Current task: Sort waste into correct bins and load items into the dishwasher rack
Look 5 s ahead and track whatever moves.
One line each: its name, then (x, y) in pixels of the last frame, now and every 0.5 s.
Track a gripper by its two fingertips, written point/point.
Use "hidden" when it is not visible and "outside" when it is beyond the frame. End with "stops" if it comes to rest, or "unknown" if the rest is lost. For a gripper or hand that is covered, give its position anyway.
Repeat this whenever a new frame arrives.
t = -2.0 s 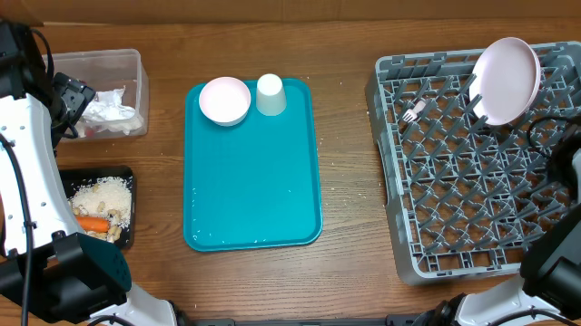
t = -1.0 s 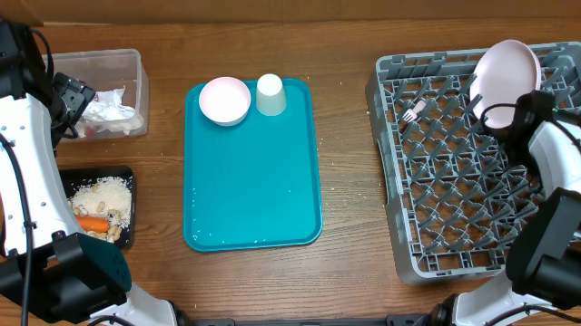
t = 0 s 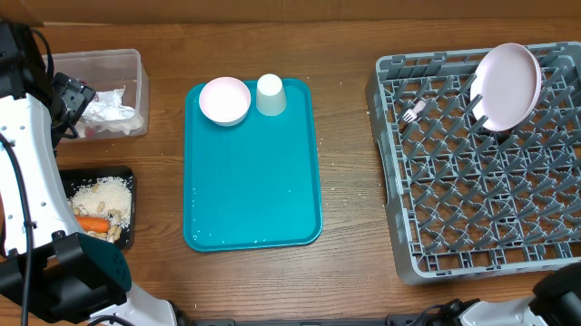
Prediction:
white bowl: hidden hidden hidden hidden hidden hidden hidden (554, 129) (557, 135) (565, 125) (568, 122)
robot's right gripper: outside outside outside outside outside outside (558, 120)/(558, 120) (552, 128)/(552, 128) (539, 139)/(539, 139) (548, 134)/(549, 134) (560, 127)/outside

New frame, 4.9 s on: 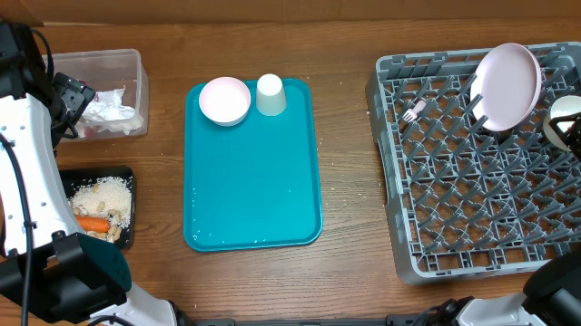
robot's right gripper: (553, 123)/(572, 142) outside (574, 154)/(574, 154) outside (579, 149)/(579, 149) (578, 160)/(578, 160) (565, 167)/(566, 167) outside outside (563, 153)/(563, 153) (553, 169)/(553, 169)

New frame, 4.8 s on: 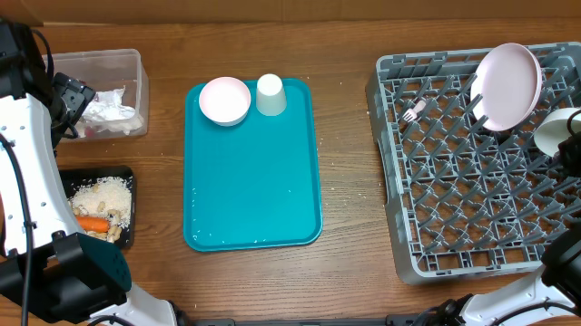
white bowl: (560, 133) (567, 126) (568, 123) (567, 124) (569, 126) (566, 126) (564, 125) (564, 138) (567, 146) (571, 149) (573, 149)
robot's right gripper: (559, 156)/(559, 156) (569, 158)/(569, 158) outside (569, 145)/(569, 145) (551, 166)/(551, 166) (546, 168)/(546, 168) outside (571, 151)/(571, 151) (564, 163)/(564, 163) (559, 165)/(559, 165) outside

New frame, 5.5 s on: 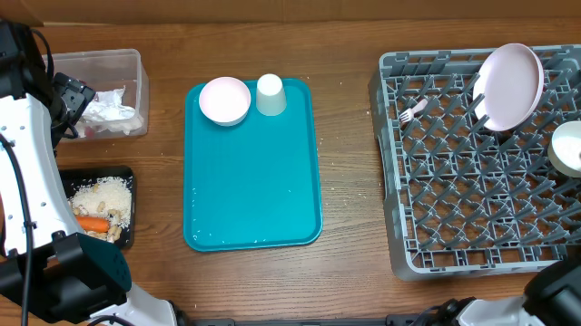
white bowl: (573, 149) (576, 155) hidden hidden hidden (579, 156) (574, 158) (537, 153) (524, 153) stops
robot's right gripper: outside outside outside outside outside outside (578, 164)/outside (548, 117)/(575, 130) (484, 52)/(531, 70) (353, 81)/(386, 80) (259, 105)/(297, 93)

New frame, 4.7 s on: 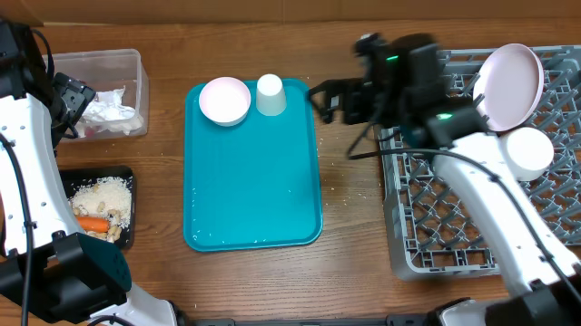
white cup: (271, 95) (271, 95) (271, 95) (271, 95) (271, 95) (271, 95) (269, 95) (268, 95) (266, 94) (273, 89) (324, 68)
robot's right gripper: (307, 98)/(345, 92) (240, 111)/(277, 98) (233, 115)/(268, 105) (249, 94)/(288, 87) (259, 88)/(297, 77) (251, 91)/(286, 77) (250, 101)/(284, 87) (253, 96)/(282, 84) (257, 94)/(280, 85) (260, 94)/(282, 86) (312, 53)/(337, 50)

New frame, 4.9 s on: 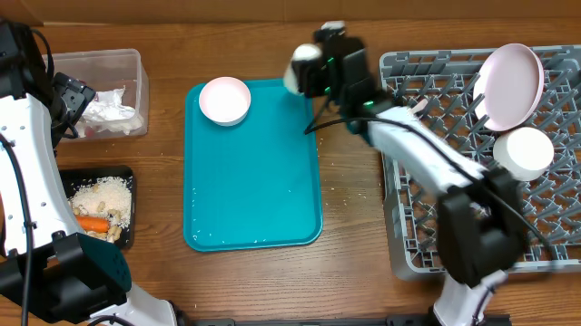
white cup: (302, 70) (412, 60) (474, 78) (457, 101) (455, 104) (454, 103) (453, 103) (453, 103) (453, 103) (455, 103) (464, 98)
pale pink plastic fork: (414, 110) (414, 110) (414, 110) (414, 110) (414, 110) (414, 110) (414, 110) (414, 110) (414, 110) (415, 109) (424, 97)
robot's right gripper: (296, 65)/(320, 61) (408, 50)/(435, 55) (474, 59)/(501, 70) (455, 73)/(493, 88) (442, 45)/(483, 58) (450, 89)/(452, 89) (453, 96)/(458, 98) (461, 88)/(465, 90) (459, 87)/(459, 87) (447, 101)/(447, 101) (464, 94)/(464, 95)

